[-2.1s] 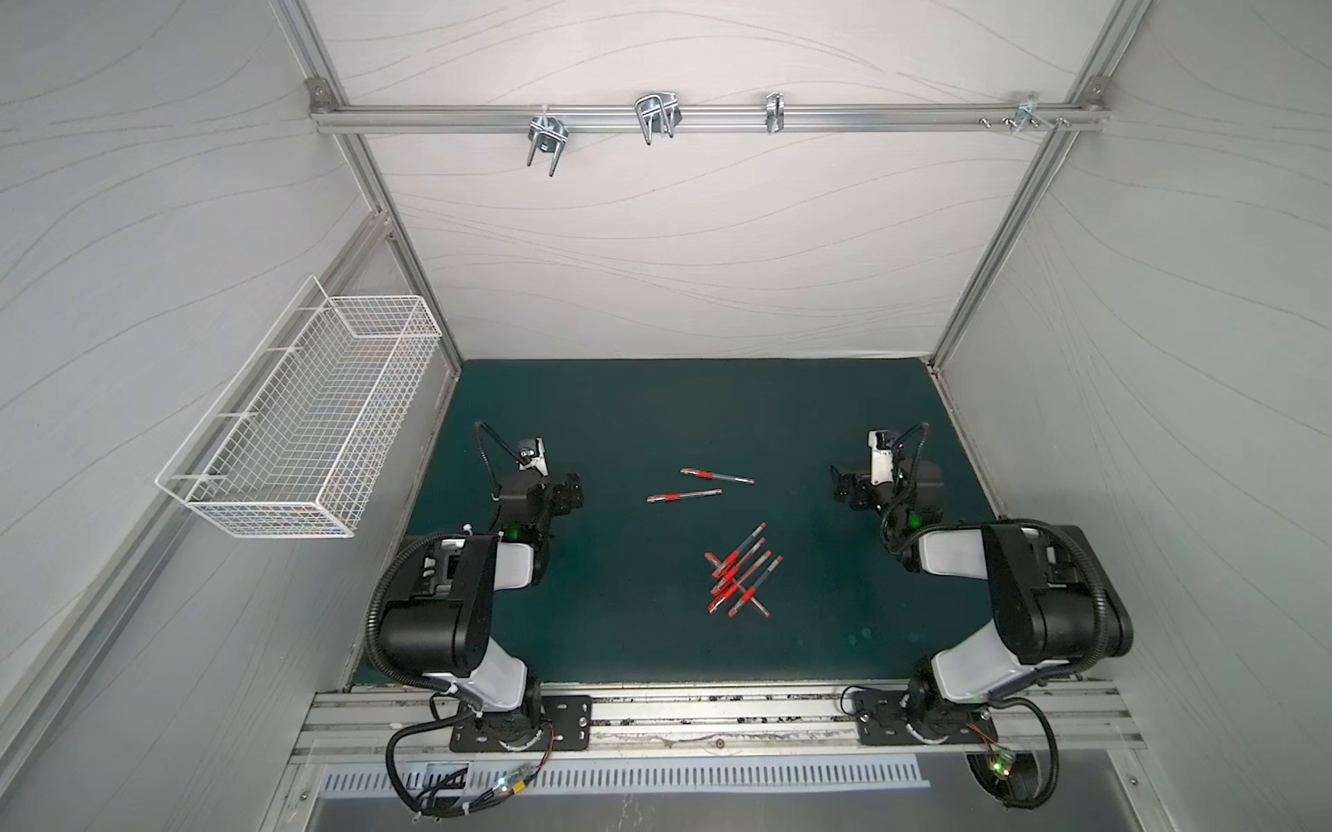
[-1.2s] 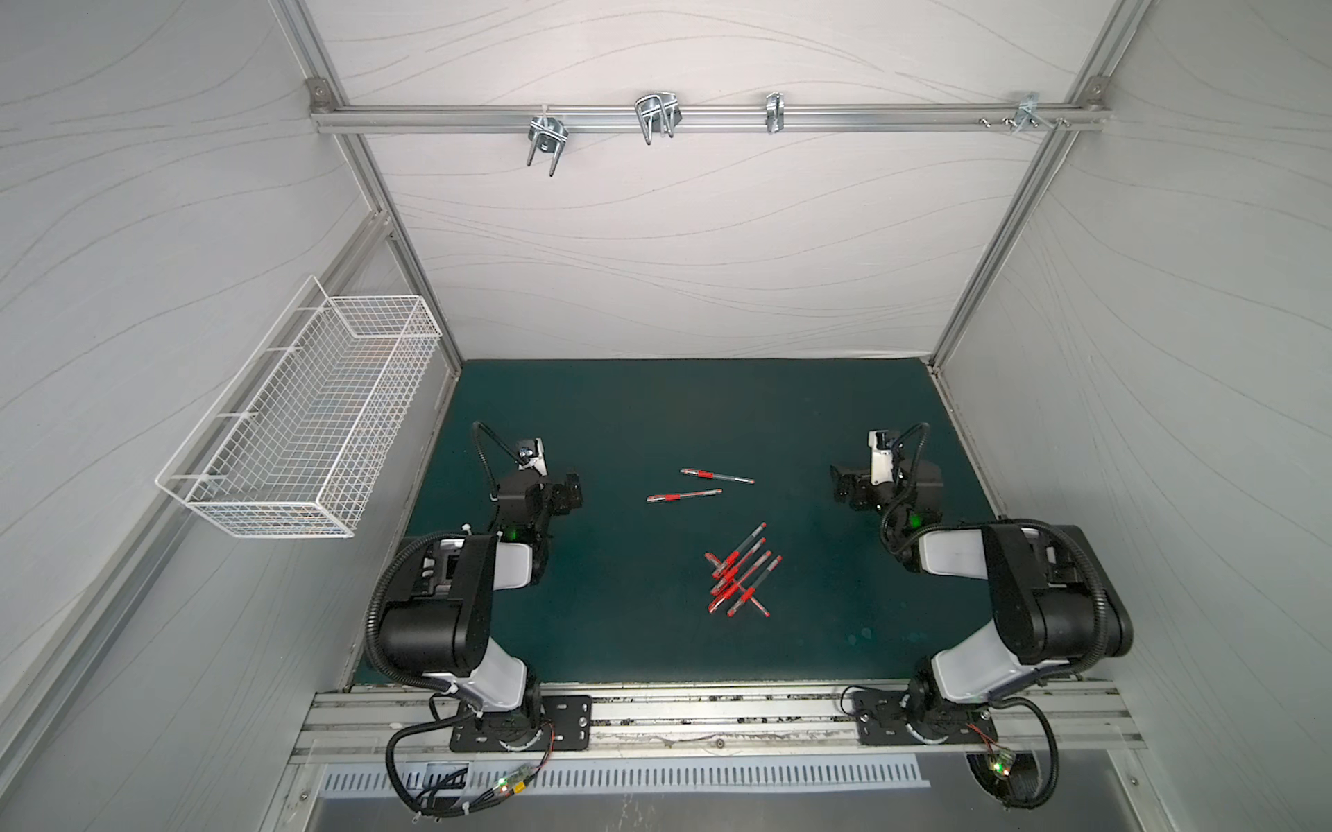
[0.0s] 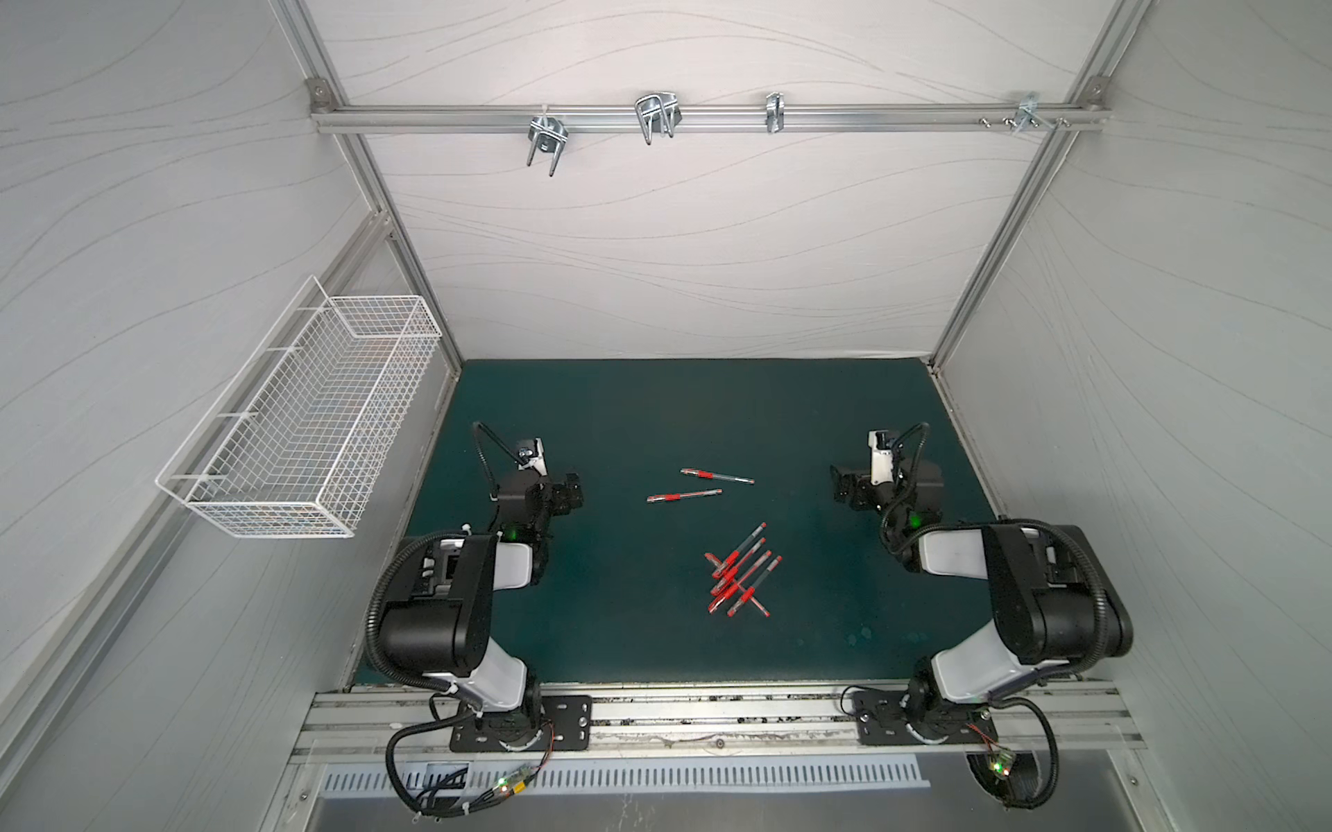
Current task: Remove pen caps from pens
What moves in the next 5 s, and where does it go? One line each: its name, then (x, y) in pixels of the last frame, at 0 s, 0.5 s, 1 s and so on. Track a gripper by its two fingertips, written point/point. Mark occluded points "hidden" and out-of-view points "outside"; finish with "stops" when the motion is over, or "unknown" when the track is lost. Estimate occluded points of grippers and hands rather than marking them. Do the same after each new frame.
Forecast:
left gripper: (579, 476)/(581, 501) (592, 464)/(594, 492) (641, 450)/(641, 476) (671, 488)/(671, 503) (672, 491)/(672, 501) (672, 491)/(672, 501) (670, 489)/(670, 500) (665, 487)/(664, 502) (673, 485)/(668, 505) (686, 479)/(681, 502) (689, 470)/(685, 495)
right gripper: (832, 468)/(837, 499) (814, 456)/(824, 487) (763, 446)/(783, 473) (743, 465)/(760, 483) (740, 468)/(754, 485) (730, 475)/(738, 489) (732, 476)/(735, 486) (734, 484)/(736, 491) (738, 490)/(740, 497) (733, 497)/(736, 504) (716, 518)/(720, 524)

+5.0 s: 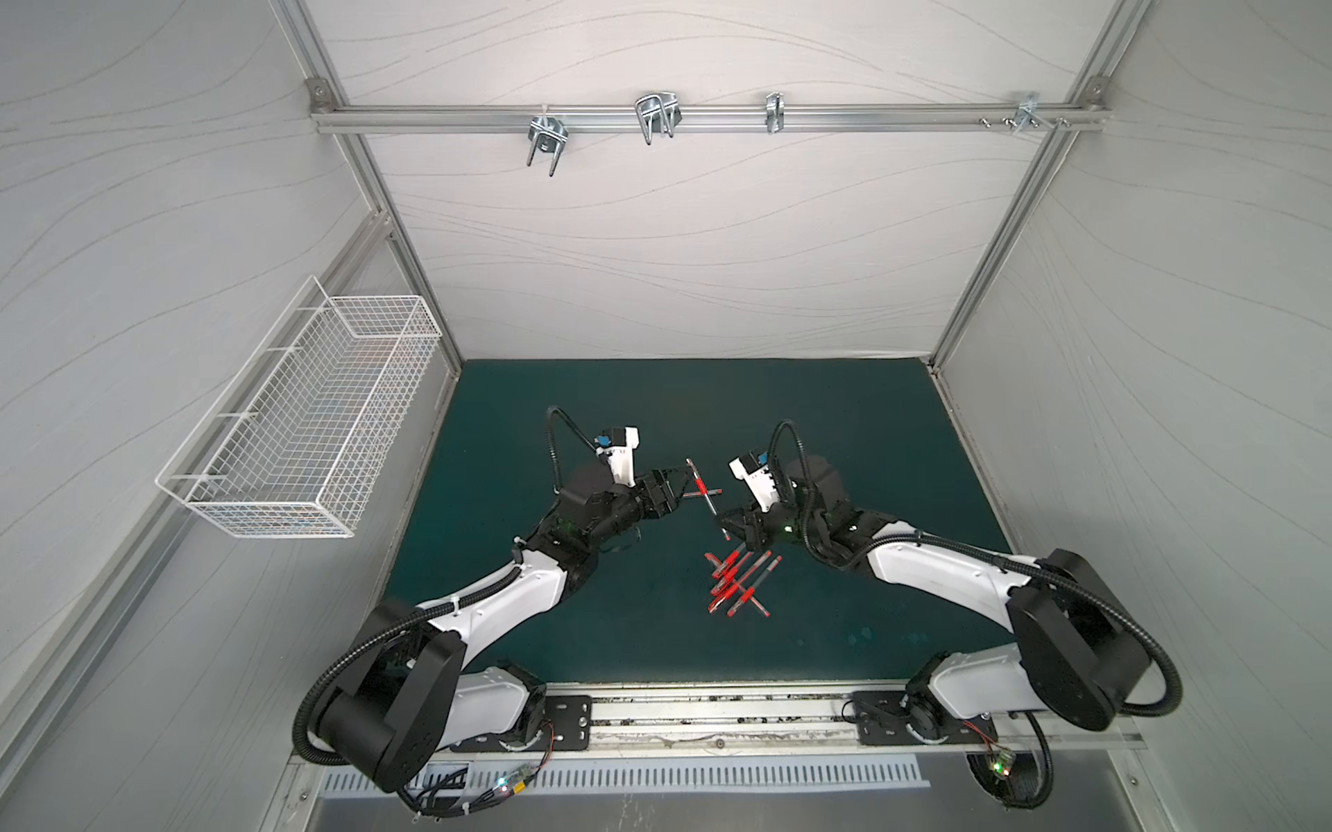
clear red pen cap: (693, 468) (680, 478) (679, 474) (690, 479) (708, 487) (710, 490) (709, 490) (707, 491) (701, 493) stops
left gripper: (689, 470)/(685, 495) (685, 470)/(683, 491) (683, 470)/(683, 489) (697, 479)/(696, 491) (715, 489)/(713, 498) (717, 490)/(717, 498) (715, 489)/(715, 497) (713, 489)/(713, 497) (708, 491)/(708, 499) stops

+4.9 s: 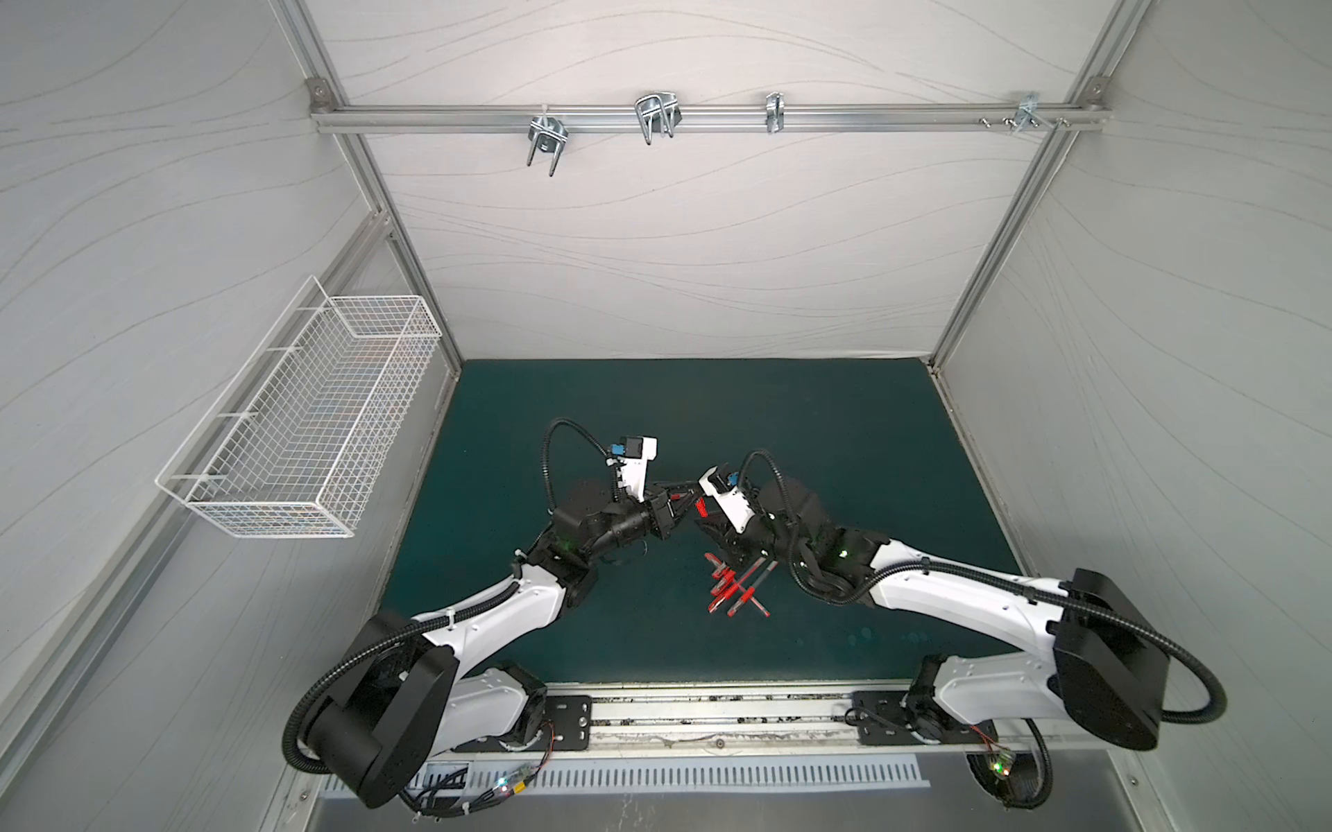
red pen: (710, 520) (710, 520) (708, 518) (701, 520) (694, 518) (693, 518) (689, 515) (691, 517) (708, 527) (739, 530) (792, 520)
clear red pen cap: (693, 491) (693, 493) (691, 491) (687, 493) (675, 489) (674, 489) (669, 486) (655, 476) (638, 462) (631, 458) hidden
left gripper: (699, 489)/(699, 497) (699, 491)/(699, 499) (697, 489)/(697, 498) (691, 491)/(691, 499) (679, 485)/(681, 493) (679, 485)/(681, 493) (673, 482)/(675, 490) (656, 470)/(659, 478) (634, 454)/(638, 462) (621, 458)/(624, 466) (609, 480)/(608, 488)
right gripper: (706, 520)/(710, 528) (708, 522)/(712, 530) (704, 521)/(708, 529) (699, 522)/(703, 530) (690, 520)/(694, 528) (689, 520)/(693, 528) (686, 517)/(690, 526) (691, 519)/(695, 527) (707, 528)/(711, 536) (739, 530)/(742, 539) (790, 520)/(793, 528)

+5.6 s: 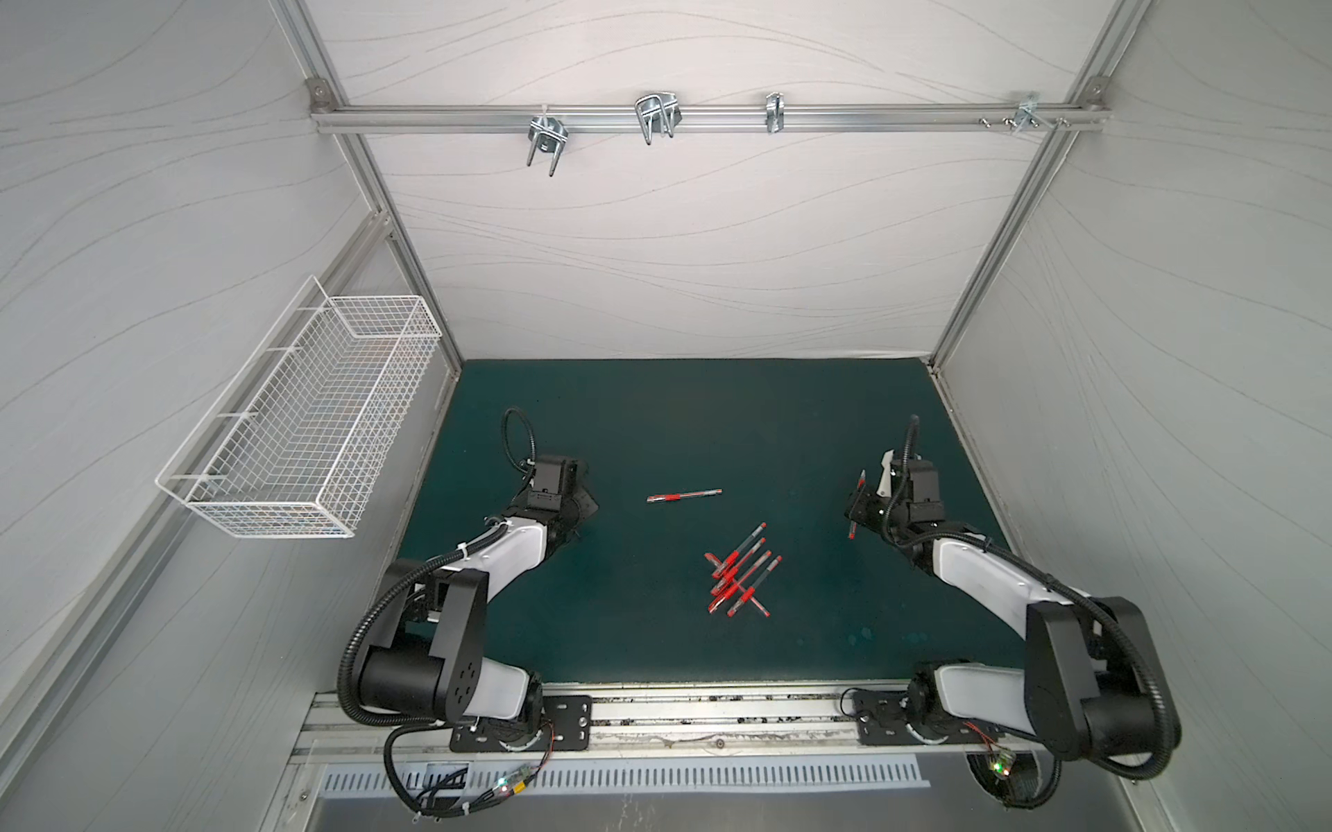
red pen: (855, 508) (851, 522) (820, 516) (795, 512) (782, 507) stops
left gripper: (593, 505)/(589, 514) (597, 505)/(589, 522) (606, 487)/(604, 508) (649, 478)/(647, 505) (640, 479)/(641, 505) stops
right gripper: (851, 508)/(853, 516) (845, 518)/(851, 530) (836, 485)/(847, 514) (751, 491)/(774, 520) (705, 484)/(727, 503) (693, 482)/(711, 497) (693, 482)/(709, 495) (695, 489)/(707, 501) stops

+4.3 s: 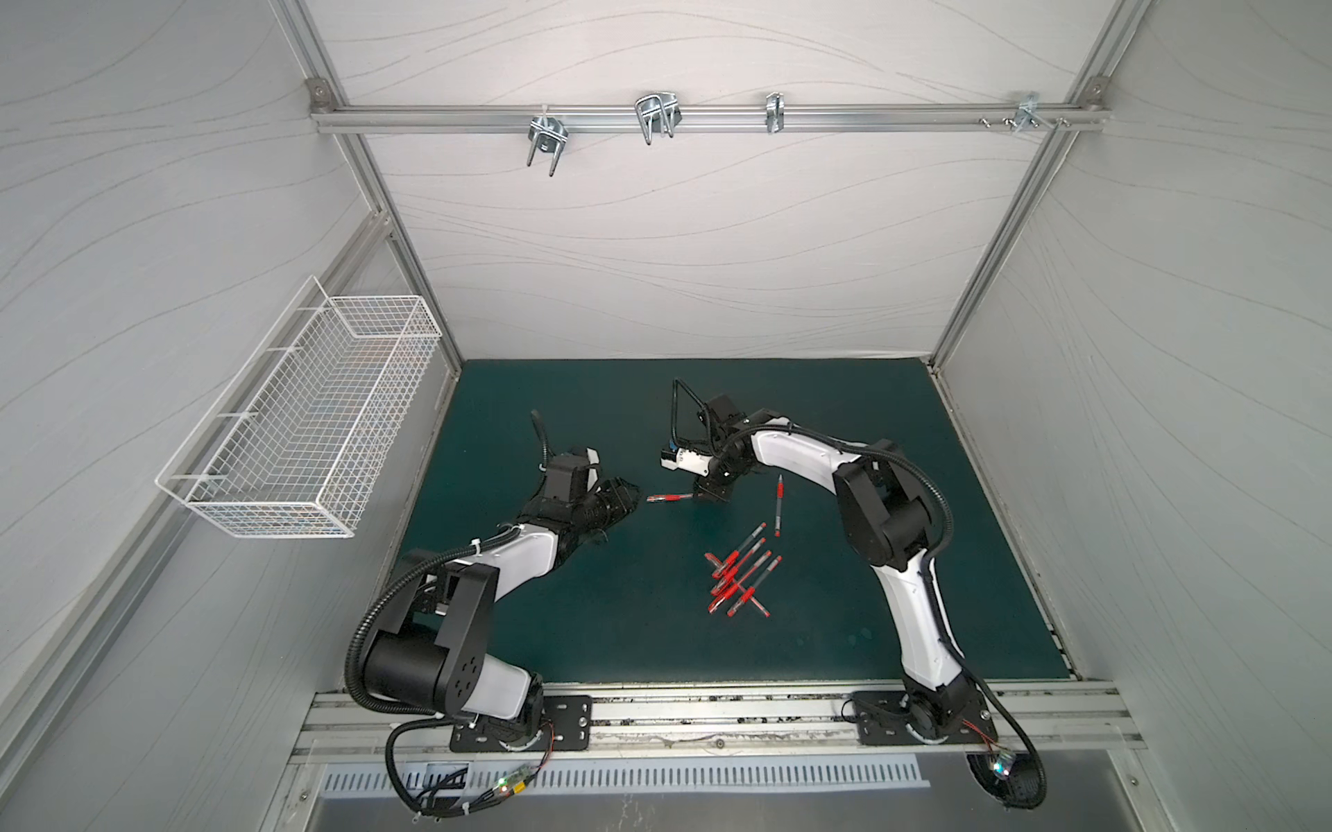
red pen: (685, 497) (685, 493) (687, 489) (737, 464) (723, 495) (710, 506) (708, 511) (708, 514) (722, 526) stops
clear red pen cap: (658, 499) (658, 485) (662, 474) (718, 435) (706, 466) (694, 477) (691, 483) (692, 487) (709, 497) stops
left gripper: (639, 487)/(637, 503) (639, 487)/(637, 503) (635, 483)/(635, 501) (658, 470)/(653, 493) (672, 468)/(667, 489) (684, 465)/(680, 484) (693, 470)/(689, 488) (699, 477)/(695, 491) (717, 490)/(712, 501) stops
right gripper: (697, 493)/(701, 501) (697, 493)/(701, 499) (701, 493)/(706, 501) (743, 476)/(747, 485) (731, 509)/(735, 518) (715, 518)/(719, 526) (712, 520)/(716, 528) (713, 519)/(718, 530) (721, 516)/(728, 537) (722, 519)/(729, 540) (715, 527)/(722, 539)

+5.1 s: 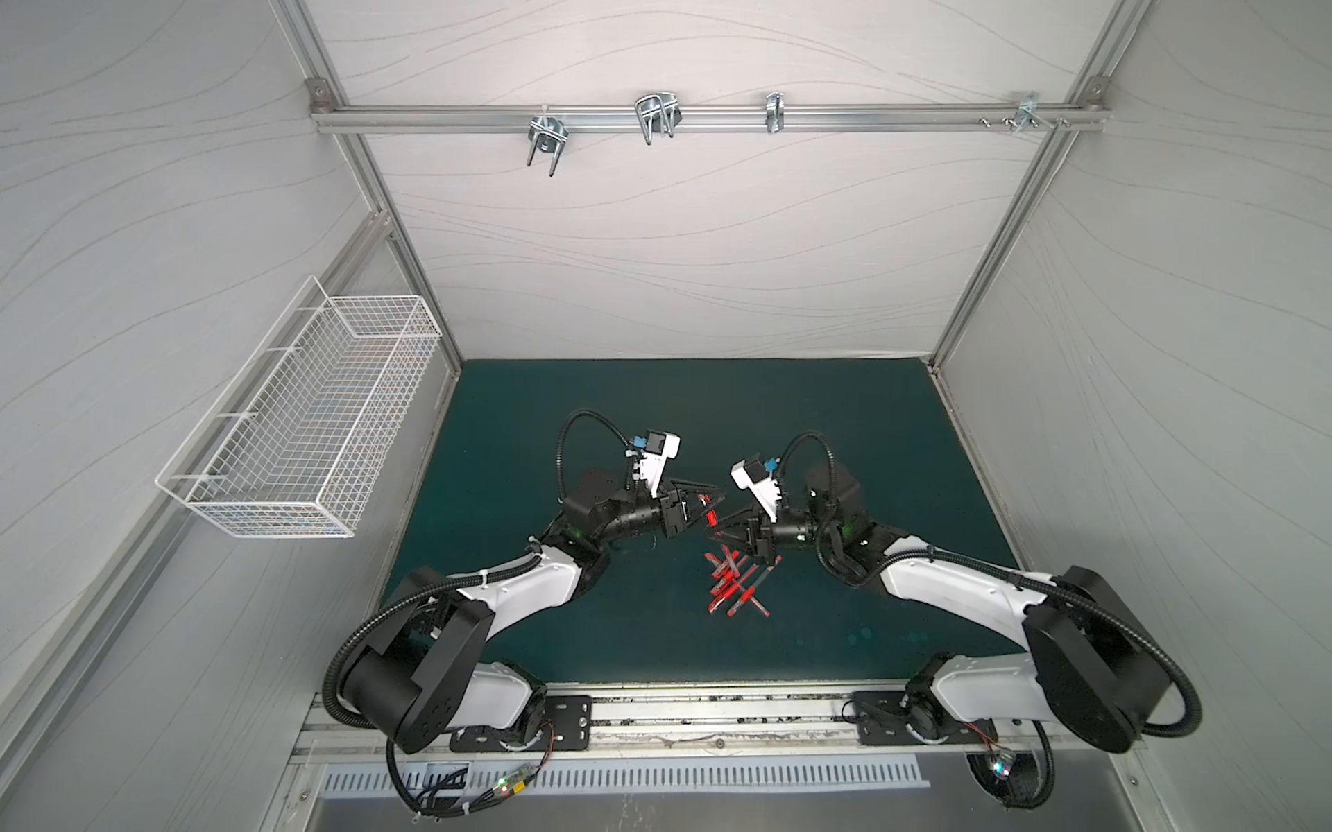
clear red pen cap: (706, 501) (706, 501) (709, 499) (706, 497) (698, 494) (697, 493) (693, 495) (693, 493) (686, 492) (680, 486) (667, 475)
left gripper: (720, 493)/(714, 505) (720, 495)/(714, 505) (718, 495)/(716, 504) (714, 493)/(712, 502) (707, 489)/(705, 498) (705, 489)/(703, 497) (699, 491)/(699, 499) (699, 489)/(699, 497) (691, 488)/(691, 496) (682, 482)/(682, 491) (665, 470)/(667, 479)

